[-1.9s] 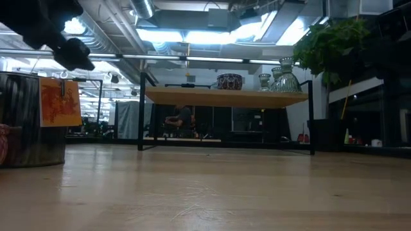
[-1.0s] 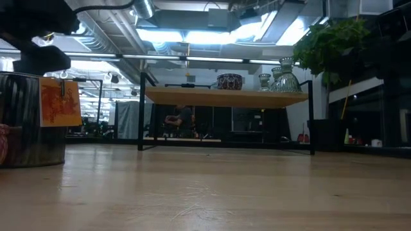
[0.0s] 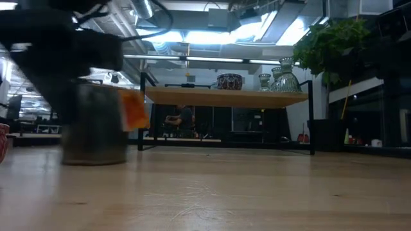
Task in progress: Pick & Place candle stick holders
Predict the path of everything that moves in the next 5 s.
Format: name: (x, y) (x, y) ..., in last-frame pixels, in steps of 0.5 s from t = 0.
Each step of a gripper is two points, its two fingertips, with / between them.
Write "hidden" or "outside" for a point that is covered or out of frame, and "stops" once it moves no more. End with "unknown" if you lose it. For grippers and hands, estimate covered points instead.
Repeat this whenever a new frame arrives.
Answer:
metal floral tin with orange tag: (96, 124) (172, 129) (189, 130) stops
pink patterned candle holder: (1, 144) (1, 144) (1, 144) (1, 144) (1, 144) (1, 144) (1, 144) (1, 144) (1, 144) (19, 147) (47, 148)
robot's left gripper: (85, 136)/(69, 122) (161, 110)/(163, 93) (161, 105)/(159, 86) (176, 86)/(168, 60) (162, 42)/(123, 7) (132, 10)/outside (84, 34)/outside (30, 109)/outside (1, 154)/outside (39, 152)/outside (88, 147)/(56, 150)

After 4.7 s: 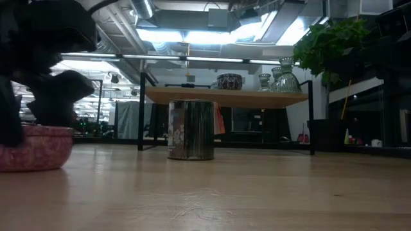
pink patterned candle holder: (31, 149) (58, 148) (85, 147) (117, 135) (160, 81) (185, 45) (205, 25) (204, 62) (207, 83) hidden hidden
robot's left gripper: (62, 149)/(12, 151) (98, 147)/(71, 150) (109, 148)/(87, 151) (129, 141)/(117, 141) (172, 83)/(169, 68) (204, 27)/(203, 5) (209, 27)/(215, 15) (198, 64)/(209, 63) (207, 84)/(217, 83) (207, 94)/(219, 91) (216, 93)/(227, 90)

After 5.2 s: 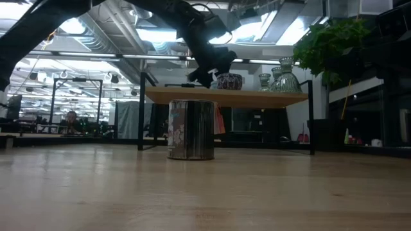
robot's left gripper: (218, 93)/(229, 89) (221, 92)/(232, 88) (223, 87)/(234, 84) (229, 49)/(236, 41) (212, 49)/(219, 40) (193, 72)/(200, 66) (202, 84)/(207, 82) (216, 90)/(219, 89) (207, 76)/(208, 75) (211, 72)/(211, 71) (215, 72)/(215, 71)

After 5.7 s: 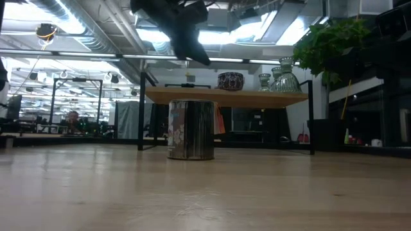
dark purple patterned candle holder: (231, 81) (237, 82) (243, 82) stops
robot's left gripper: (208, 64)/(208, 64) (214, 78)/(214, 78) (224, 72)/(224, 72) (221, 31)/(222, 30) (210, 3)/outside (168, 6)/outside (168, 27)/(152, 22) (182, 55)/(172, 55) (188, 102)/(176, 106) (187, 104)/(181, 106) (183, 105)/(183, 105)

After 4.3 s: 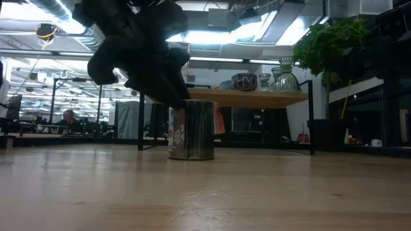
metal floral tin with orange tag: (191, 130) (191, 130) (192, 128) (190, 122) (196, 101) (192, 50) (183, 36) (180, 49) (177, 65) (177, 76) (180, 78)
robot's left gripper: (188, 104)/(179, 108) (183, 105)/(183, 105) (183, 105)/(183, 105) (182, 95)/(182, 95) (188, 70)/(188, 70) (185, 19)/(185, 19) outside (179, 34)/(179, 34) (181, 52)/(181, 52) (181, 62)/(181, 62) (185, 66)/(185, 66)

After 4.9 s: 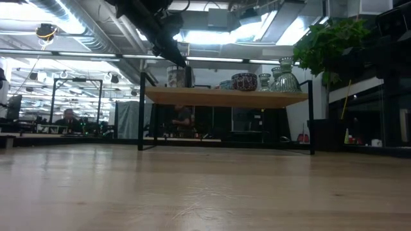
robot's left gripper: (184, 66)/(185, 66) (185, 65)/(186, 65) (194, 39)/(194, 38) (196, 5)/outside outside outside outside outside outside outside outside

